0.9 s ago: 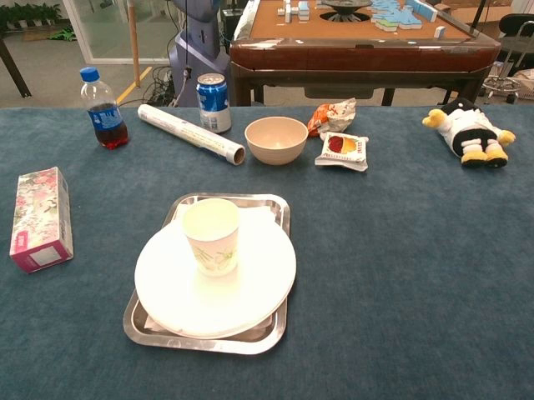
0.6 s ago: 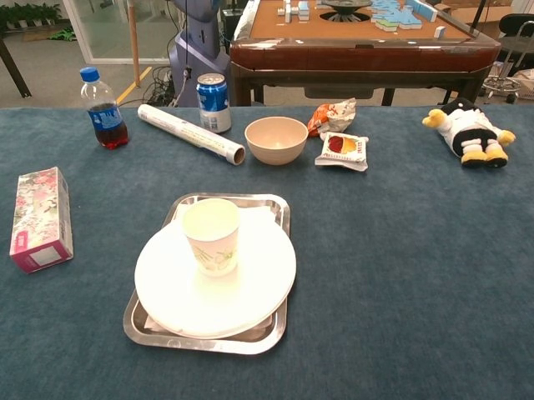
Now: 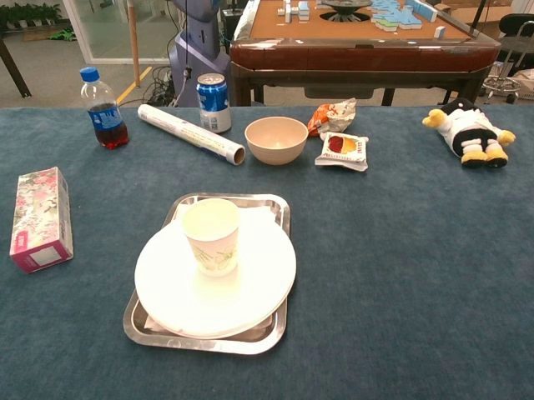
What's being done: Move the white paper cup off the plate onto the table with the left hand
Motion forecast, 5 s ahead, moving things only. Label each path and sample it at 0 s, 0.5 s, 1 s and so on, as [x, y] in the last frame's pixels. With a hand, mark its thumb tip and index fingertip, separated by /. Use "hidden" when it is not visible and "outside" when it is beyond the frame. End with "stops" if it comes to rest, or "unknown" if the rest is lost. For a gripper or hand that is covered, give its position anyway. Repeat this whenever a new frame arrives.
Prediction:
white paper cup: [212, 237] [212, 237] [212, 237] [212, 237] [212, 237] [212, 237] [212, 237] [214, 238] [205, 244] [193, 249] [163, 238]
left hand: outside [0, 250]/[38, 167] [55, 247]/[133, 171] [104, 250]/[178, 178] [139, 265]/[213, 196] [153, 266]/[220, 208] [158, 266]/[214, 219] [164, 274]/[209, 238] [174, 271]/[195, 252] [172, 264]/[173, 254] [168, 264]/[156, 254]

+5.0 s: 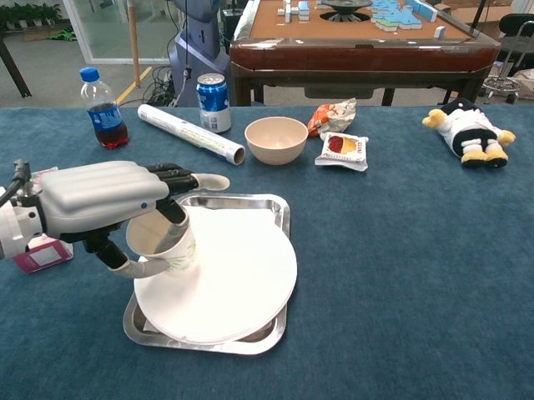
white paper cup: [163, 238] [155, 230] [139, 196] [126, 177] [122, 189] [120, 197] [125, 196] [123, 201] stops
left hand: [168, 264]/[156, 254] [161, 252]/[149, 242] [144, 217]/[133, 206] [132, 196]/[122, 184] [128, 203]/[119, 191] [122, 209]/[121, 195] [112, 201]/[140, 179] [83, 178]/[126, 143] [3, 142]/[56, 93] outside outside

